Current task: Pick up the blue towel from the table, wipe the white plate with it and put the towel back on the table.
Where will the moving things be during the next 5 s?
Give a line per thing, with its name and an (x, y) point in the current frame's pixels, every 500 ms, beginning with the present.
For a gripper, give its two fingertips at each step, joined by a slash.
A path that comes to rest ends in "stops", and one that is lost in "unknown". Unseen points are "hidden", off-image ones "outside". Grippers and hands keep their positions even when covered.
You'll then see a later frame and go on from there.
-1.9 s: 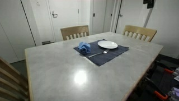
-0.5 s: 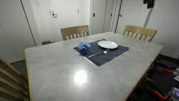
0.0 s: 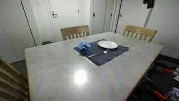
gripper: (149, 7)/(147, 3) (149, 7)/(147, 3) (149, 7)/(147, 3) (149, 7)/(147, 3) (148, 8)/(146, 3) (130, 13)/(129, 12) (116, 19)/(112, 19) (116, 19)/(111, 19) (111, 22)/(102, 23) (100, 27)/(89, 26) (91, 33)/(79, 32)

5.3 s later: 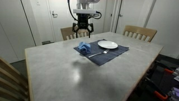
blue towel: (84, 47) (84, 47) (84, 47) (84, 47) (84, 47) (85, 47) (87, 45) (94, 40) (103, 38) (113, 38) (113, 40)
gripper: (89, 38)/(77, 38) (88, 39)/(77, 39) (87, 41)/(77, 42) (88, 44)/(78, 45) (88, 46)/(80, 47) (86, 48)/(83, 48) (87, 44)/(86, 45) (93, 39)/(92, 39) (103, 37)/(102, 37) (112, 38)/(111, 38) (112, 40)/(111, 40)

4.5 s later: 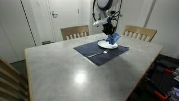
blue towel: (113, 38) (113, 40) (113, 41) (112, 43) (111, 44) (111, 44) (110, 45) (109, 45) (107, 44) (106, 43) (107, 43)
gripper: (112, 38)/(111, 39) (112, 40)/(111, 40) (113, 41)/(112, 41) (110, 43)/(109, 42) (110, 44)/(109, 44) (110, 44)/(109, 44) (109, 47)/(109, 47) (108, 46)/(107, 46) (106, 45)/(105, 45) (105, 44)/(104, 44) (105, 43)/(105, 43)

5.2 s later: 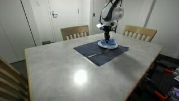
blue towel: (108, 42) (111, 43) (112, 45) (109, 45) (106, 44) (106, 43) (109, 42) (111, 43) (110, 44) (107, 44) (105, 43)
gripper: (106, 43)/(106, 43) (109, 44)/(109, 44) (110, 46)/(110, 46) (107, 47)/(107, 47) (104, 45)/(104, 45) (104, 44)/(103, 44) (107, 43)/(106, 43) (110, 44)/(109, 44) (109, 45)/(108, 45) (105, 46)/(105, 46) (103, 44)/(103, 44)

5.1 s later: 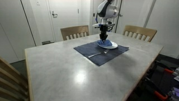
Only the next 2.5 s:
blue towel: (105, 43) (102, 41) (94, 40) (85, 44) (84, 48) (84, 47)
gripper: (103, 44)/(103, 44) (101, 42)/(100, 42) (93, 40)/(92, 39) (84, 43)/(83, 43) (83, 48)/(82, 48) (85, 44)/(80, 43)

